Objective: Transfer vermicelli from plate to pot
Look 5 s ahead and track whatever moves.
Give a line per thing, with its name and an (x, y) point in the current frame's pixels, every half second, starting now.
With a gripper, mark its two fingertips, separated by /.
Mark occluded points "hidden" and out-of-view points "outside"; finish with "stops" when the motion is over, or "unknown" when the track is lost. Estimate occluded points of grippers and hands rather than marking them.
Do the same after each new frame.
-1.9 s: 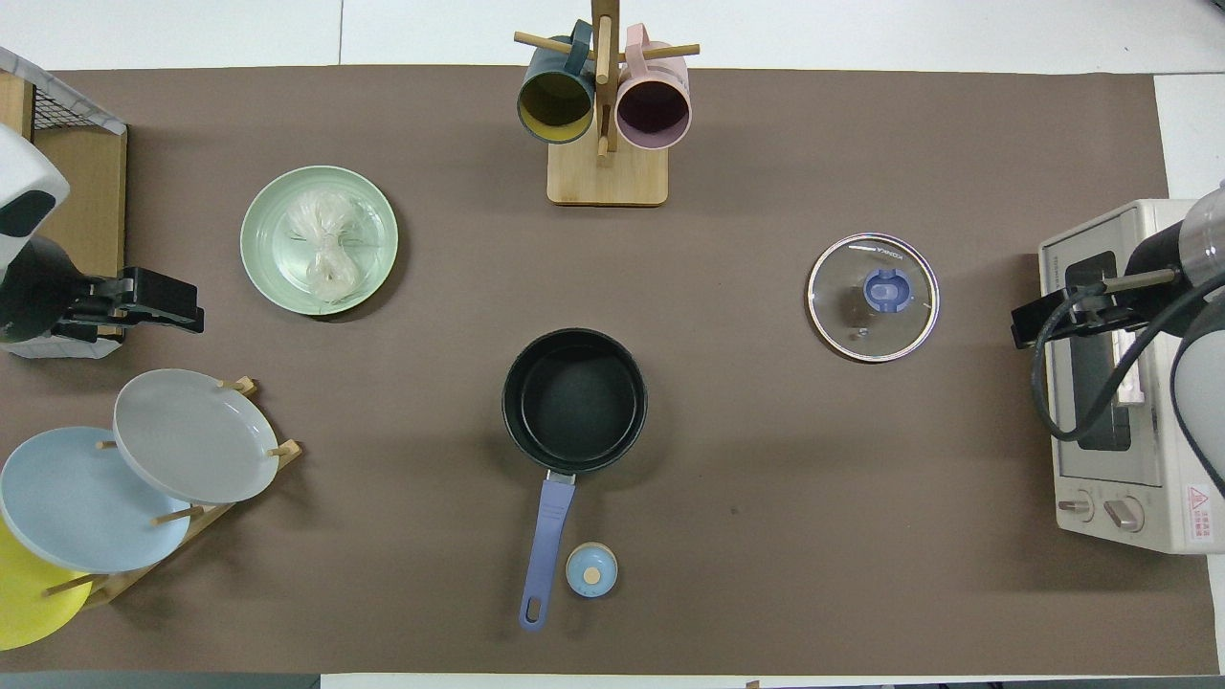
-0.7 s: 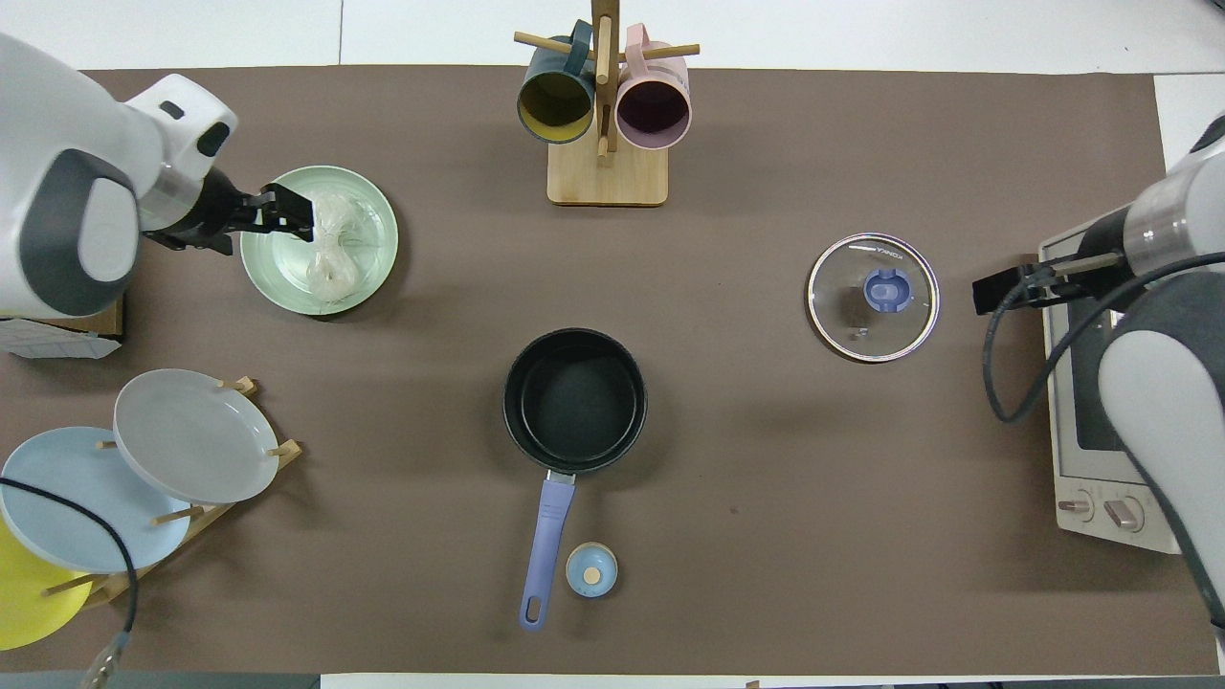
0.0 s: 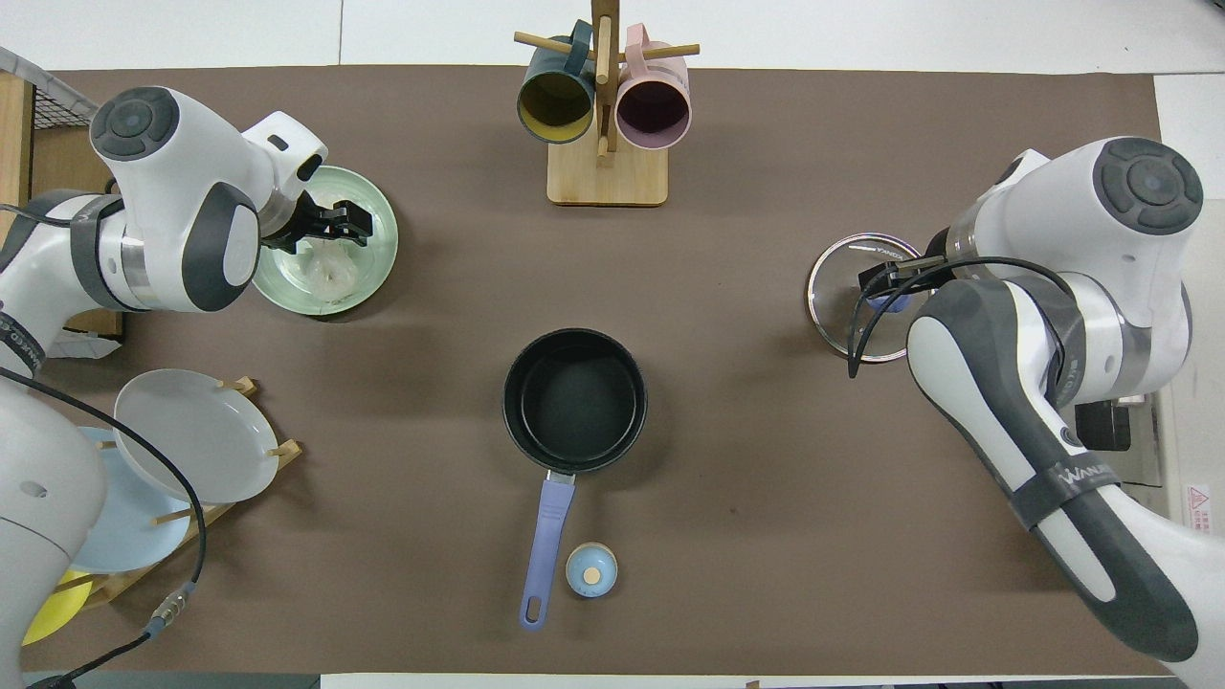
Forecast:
white vermicelli bundle: (325, 243) (325, 247) (316, 254) (512, 372) (589, 432) (579, 413) (572, 402) (572, 398) (572, 398) hidden hidden
glass lid with blue knob: (873, 297) (873, 297) (873, 297) (874, 295) (877, 288) (898, 292) (935, 309) (849, 323) (655, 360) hidden hidden
robot's left gripper: (356, 234)/(290, 242) (334, 235)/(308, 237) (322, 234)/(299, 239) (533, 367)/(506, 374) (589, 414)/(567, 420) (584, 387)/(564, 392) (579, 363)/(521, 375) (327, 295)/(237, 309) (284, 321)/(188, 327) (269, 311)/(170, 316) (262, 311)/(163, 317)
robot's right gripper: (944, 278)/(871, 288) (925, 287)/(856, 296) (910, 288)/(848, 298) (903, 289)/(859, 299) (910, 276)/(863, 287) (937, 275)/(885, 289) (985, 291)/(926, 307) (893, 305)/(830, 321) (690, 341)/(631, 351) (601, 386)/(546, 392) (595, 393)/(541, 400)

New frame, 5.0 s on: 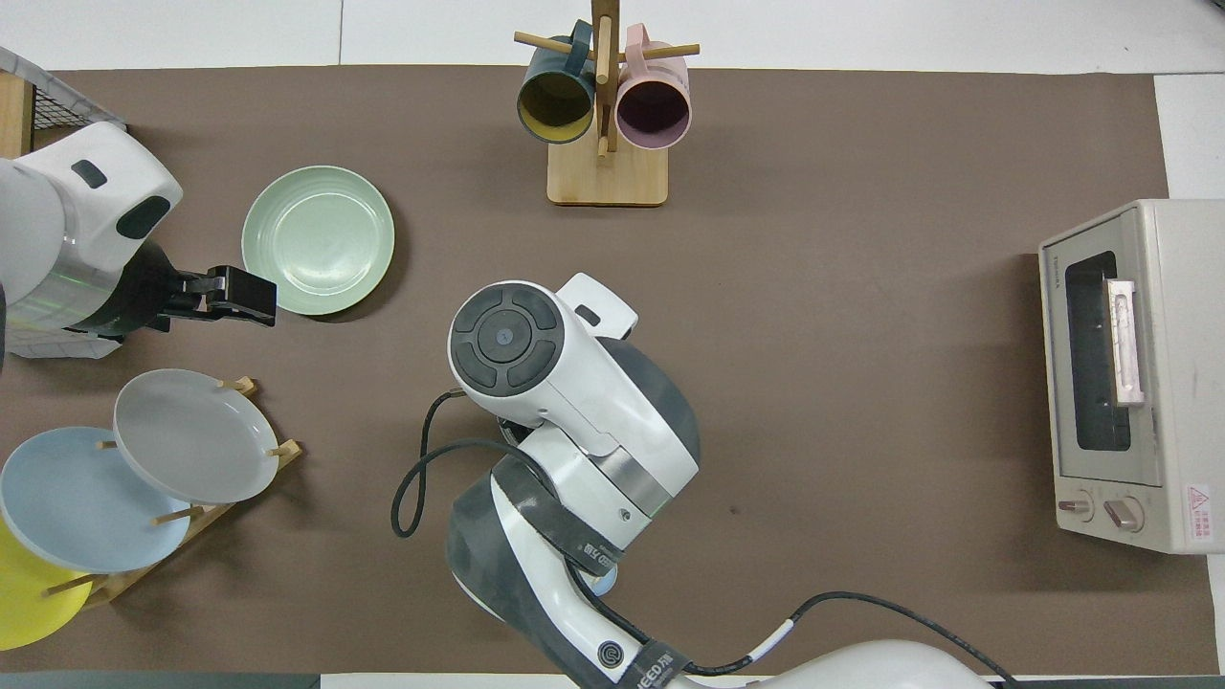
robot's right gripper: (595, 394)/(542, 400) (600, 400)/(548, 406) (597, 400)/(545, 403) (596, 400)/(545, 404) (598, 399)/(546, 402) (651, 355)/(573, 360) (681, 343)/(598, 348) (922, 290)/(822, 290) (1063, 310)/(956, 308) (1107, 321)/(1003, 324) (1133, 329)/(1026, 334)

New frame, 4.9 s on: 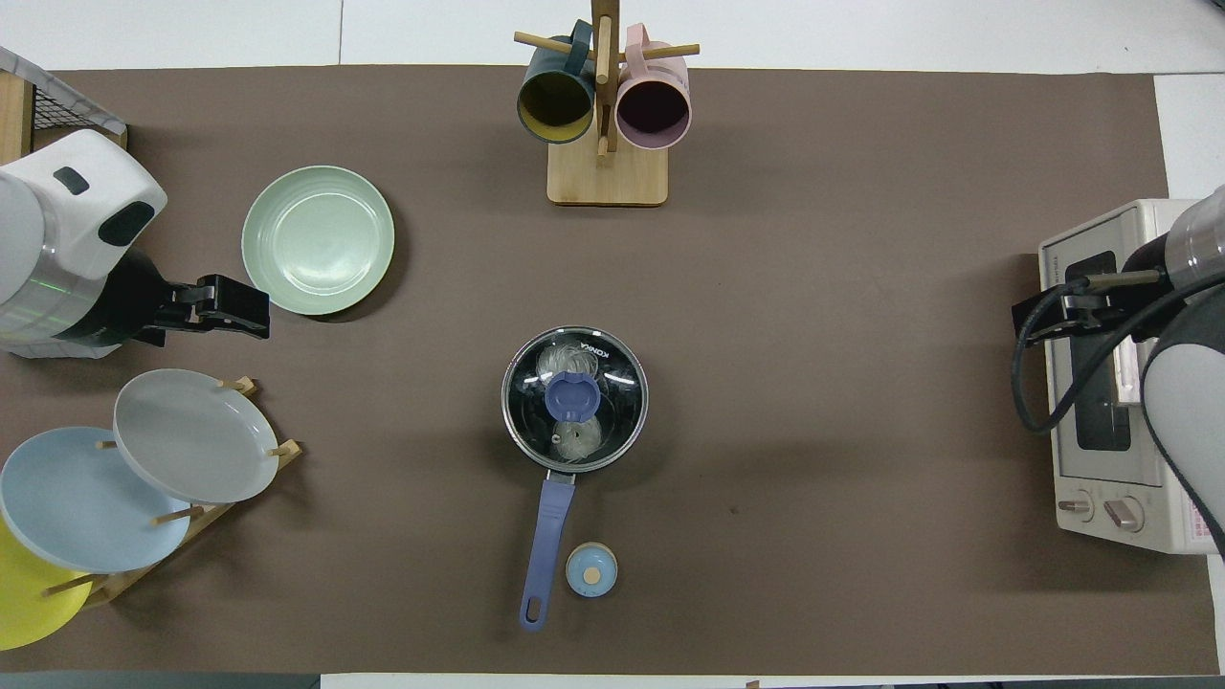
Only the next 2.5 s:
robot's right gripper: (1131, 329)/(1024, 334) (1157, 333)/(1048, 336) (1147, 331)/(1040, 333) stops

